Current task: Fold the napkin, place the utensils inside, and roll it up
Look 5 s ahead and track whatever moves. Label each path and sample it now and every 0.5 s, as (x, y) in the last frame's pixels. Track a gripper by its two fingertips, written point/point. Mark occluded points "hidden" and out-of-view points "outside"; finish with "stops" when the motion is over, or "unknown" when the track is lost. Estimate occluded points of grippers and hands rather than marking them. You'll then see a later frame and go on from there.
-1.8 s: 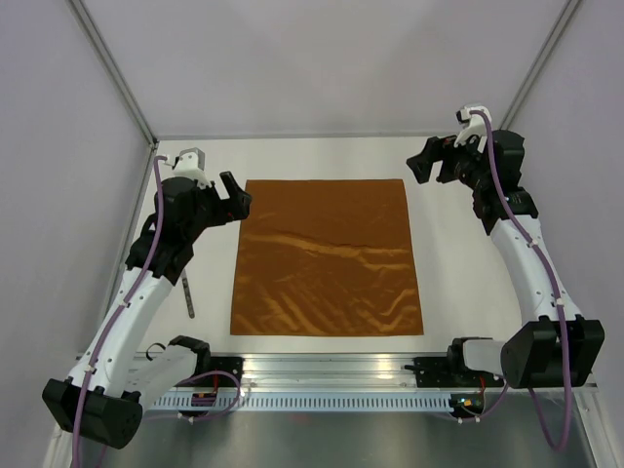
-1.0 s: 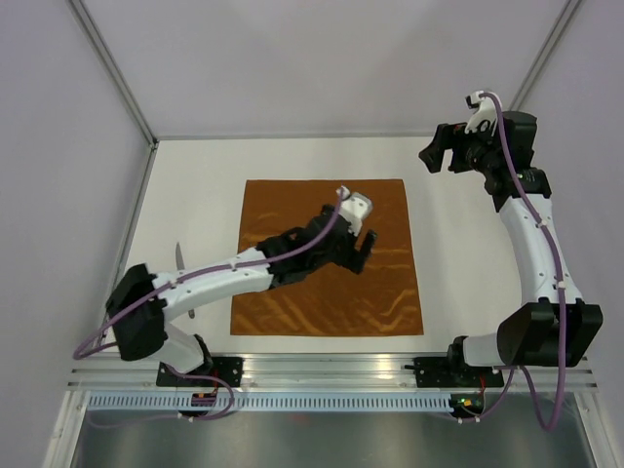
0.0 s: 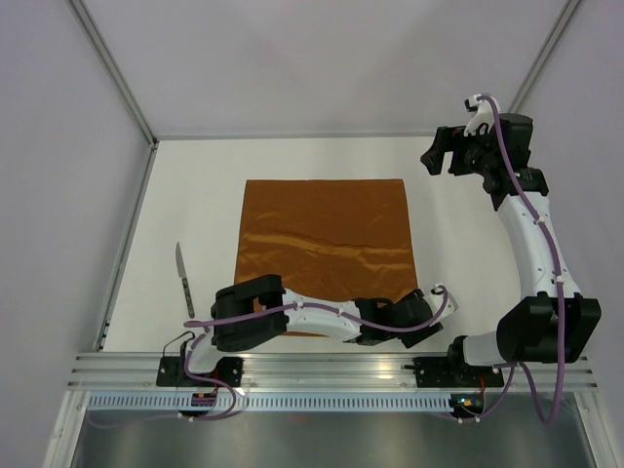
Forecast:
brown cloth napkin: (326, 256) (327, 257) (328, 257) (325, 254) (316, 247) (304, 237) (299, 232) (296, 230) (294, 229) stops
robot's left gripper: (412, 314)/(422, 332) (418, 321)/(424, 331) (421, 325)/(421, 325) (405, 278)/(405, 278) (346, 230)/(346, 230) (305, 202)/(305, 202) (286, 184)/(286, 184) (273, 180)/(273, 180) (265, 177)/(265, 177) (263, 172)/(263, 172) (258, 181)/(268, 176)
robot's right gripper: (424, 156)/(455, 152) (424, 157)/(455, 153) (423, 158)/(453, 154) (423, 158)/(453, 154) (420, 160)/(449, 156) (417, 164)/(445, 160) (416, 165)/(444, 162) (415, 166)/(443, 163) (415, 167)/(442, 163) (414, 168)/(441, 165) (413, 170)/(439, 167)

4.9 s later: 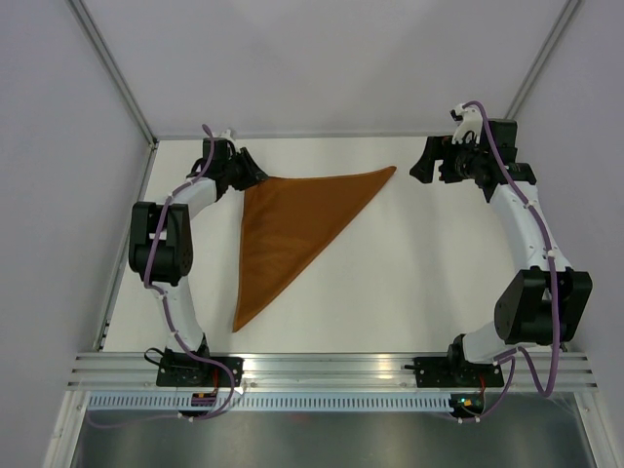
table knife: hidden (184, 280) (184, 280) (184, 280) (185, 279) (187, 275) (190, 260) (190, 260) (190, 257) (194, 244) (208, 229)
robot's left gripper: (261, 180)/(267, 177) (235, 206)/(251, 195) (189, 248)/(205, 230) (174, 273)/(186, 257) (180, 290)/(191, 276) (184, 278)/(187, 274) (188, 261)/(191, 256) (191, 267)/(196, 259) (193, 261)/(195, 259) (194, 258)/(195, 258) (208, 228)/(208, 228)
robot's right gripper: (413, 170)/(439, 167) (411, 171)/(437, 165) (399, 183)/(419, 179) (394, 193)/(413, 189) stops

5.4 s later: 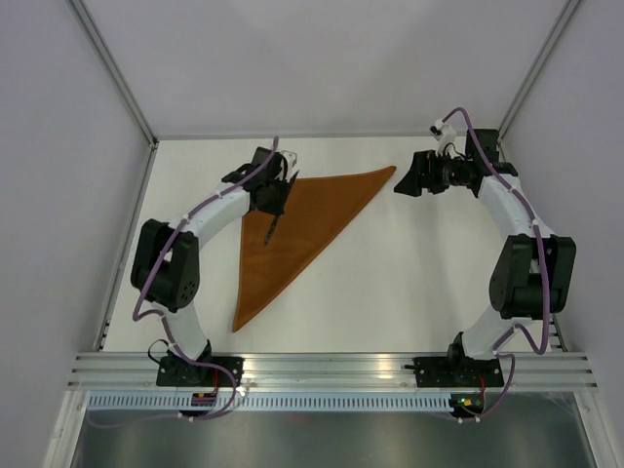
table knife: (282, 209) (319, 229) (324, 234) (324, 241) stops
robot's left gripper: (280, 211)/(281, 211) (317, 232)/(318, 232) (321, 237)/(322, 237) (321, 244)/(322, 245) (322, 246)/(322, 246) (320, 245)/(324, 247) (319, 235)/(331, 242) (262, 172)/(283, 172) (197, 179)/(219, 172) (203, 191)/(226, 185) (203, 194)/(226, 187)
robot's right gripper: (396, 188)/(415, 183) (401, 187)/(422, 180) (402, 187)/(422, 181) (402, 188)/(422, 181) (401, 188)/(422, 182) (401, 188)/(422, 182) (401, 188)/(422, 182) (347, 229)/(364, 212) (270, 303)/(274, 279) (247, 338)/(245, 315) (239, 341)/(237, 320)

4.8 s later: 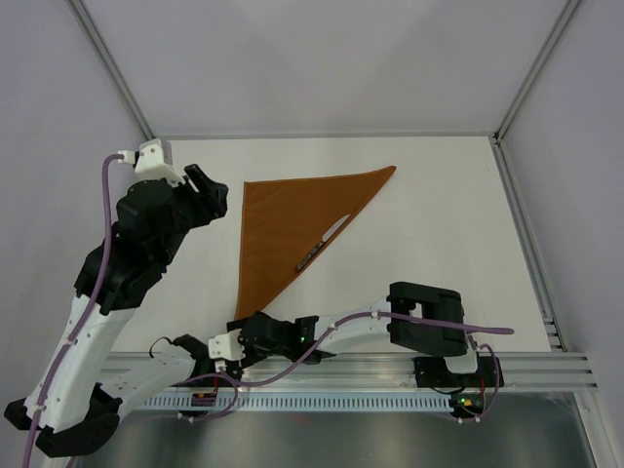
brown cloth napkin: (292, 227) (292, 227) (292, 227) (292, 226) (297, 221) (301, 216) stops
robot's left gripper: (202, 193)/(225, 186) (204, 198)/(226, 191) (204, 199)/(227, 192) (207, 198)/(230, 192) (218, 192)/(241, 186) (237, 187)/(259, 182) (250, 191)/(272, 187) (257, 196)/(279, 193) (260, 202)/(282, 200) (267, 200)/(288, 198) (270, 199)/(291, 197)
robot's right gripper: (240, 344)/(238, 323) (235, 333)/(233, 320) (234, 324)/(234, 324) (237, 297)/(237, 297) (265, 246)/(265, 246) (319, 210)/(319, 210) (336, 204)/(336, 204) (344, 212)/(344, 212) (343, 210)/(355, 199) (381, 163)/(398, 161) (392, 168)/(407, 174)

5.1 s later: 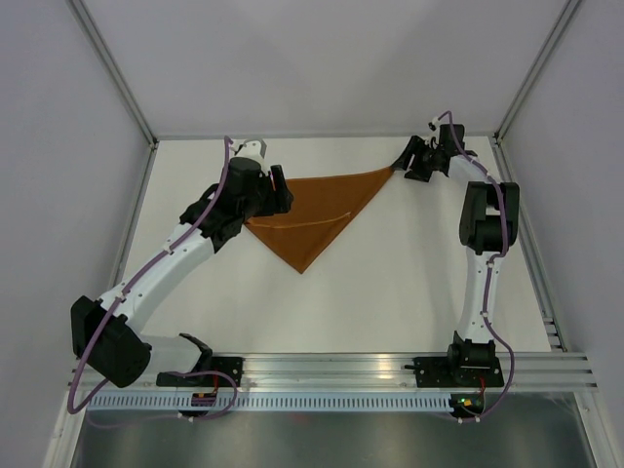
brown cloth napkin: (304, 214) (304, 214) (304, 214) (304, 214) (301, 214) (297, 216) (293, 219) (291, 222) stops
robot's left gripper: (270, 199)/(291, 197) (270, 200)/(292, 198) (270, 200)/(291, 198) (271, 205)/(293, 203) (271, 204)/(292, 203) (256, 187)/(278, 185) (254, 188)/(276, 185) (253, 190)/(275, 187) (249, 183)/(271, 179) (248, 180)/(271, 176) (245, 173)/(271, 167)
robot's right gripper: (391, 168)/(405, 175) (390, 168)/(398, 174) (386, 171)/(389, 173) (385, 166)/(385, 166) (350, 171)/(350, 171) (308, 213)/(308, 213) (301, 235)/(301, 235) (299, 247)/(299, 247) (293, 251)/(293, 251) (290, 261)/(291, 258) (285, 273)/(289, 255)

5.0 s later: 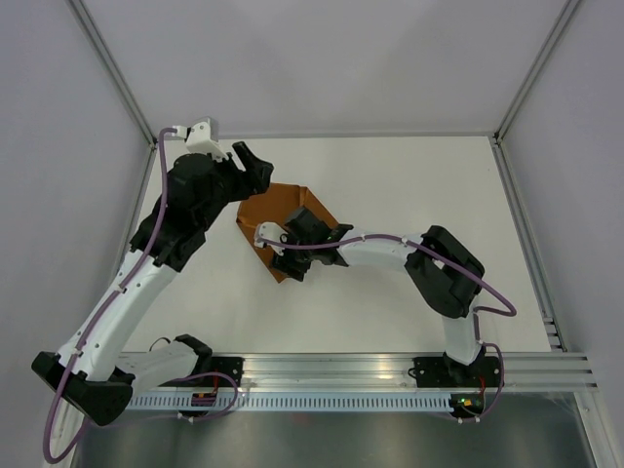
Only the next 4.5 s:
brown cloth napkin: (288, 225) (288, 225) (288, 225) (288, 225) (288, 225) (290, 225) (300, 223) (315, 223) (321, 224) (321, 224)
robot's left gripper: (245, 171)/(270, 165) (243, 167)/(268, 161) (259, 191)/(281, 185) (249, 234)/(266, 226) (244, 243)/(255, 236) (244, 237)/(253, 230) (258, 219)/(267, 215) (281, 210)/(292, 209) (278, 207)/(297, 205) (238, 183)/(260, 175)
robot's right gripper: (284, 274)/(288, 254) (295, 216)/(302, 203) (324, 210)/(331, 201) (322, 206)/(329, 196) (322, 210)/(329, 200) (325, 210)/(332, 201) (333, 222)/(339, 213) (341, 225)/(348, 215) (348, 232)/(355, 221) (329, 254)/(332, 240)

